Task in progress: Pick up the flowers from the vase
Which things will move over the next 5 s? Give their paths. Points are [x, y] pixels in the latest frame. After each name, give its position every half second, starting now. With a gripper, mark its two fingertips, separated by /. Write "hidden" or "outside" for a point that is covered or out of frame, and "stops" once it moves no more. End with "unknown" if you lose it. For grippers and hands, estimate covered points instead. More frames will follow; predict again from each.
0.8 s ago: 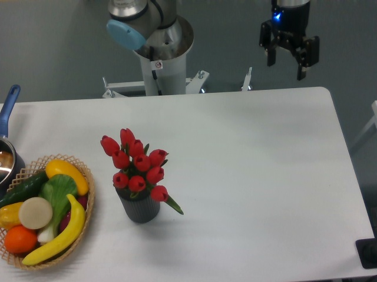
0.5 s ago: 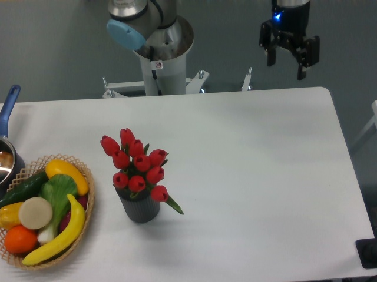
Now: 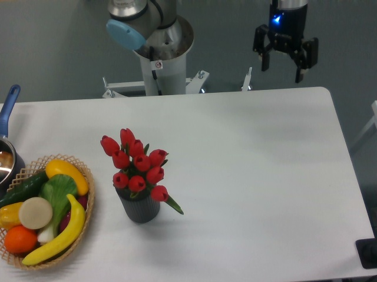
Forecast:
gripper: [296, 81]/[265, 71] [283, 95]/[249, 86] [253, 119]/[220, 106] [229, 139]/[197, 124] [199, 153]/[170, 133] [172, 162]/[146, 139] [163, 172]/[138, 147] [163, 181]/[137, 155] [154, 186]/[129, 159] [152, 189]/[128, 162] [149, 189]/[129, 166]

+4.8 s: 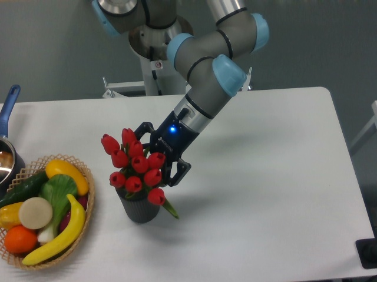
red tulip bouquet: [136, 171] [136, 174] [136, 175] [133, 174] [131, 173] [134, 164] [136, 154] [143, 147] [143, 133] [140, 122] [194, 116]
gripper: [152, 189]/[129, 163] [146, 187]/[130, 169] [144, 185]/[131, 171] [141, 182]/[131, 171] [138, 177]/[128, 167] [135, 168]/[124, 158] [137, 159]/[125, 149] [146, 157]/[133, 146] [144, 146]/[130, 136] [140, 138]/[126, 127] [186, 133]/[170, 124]

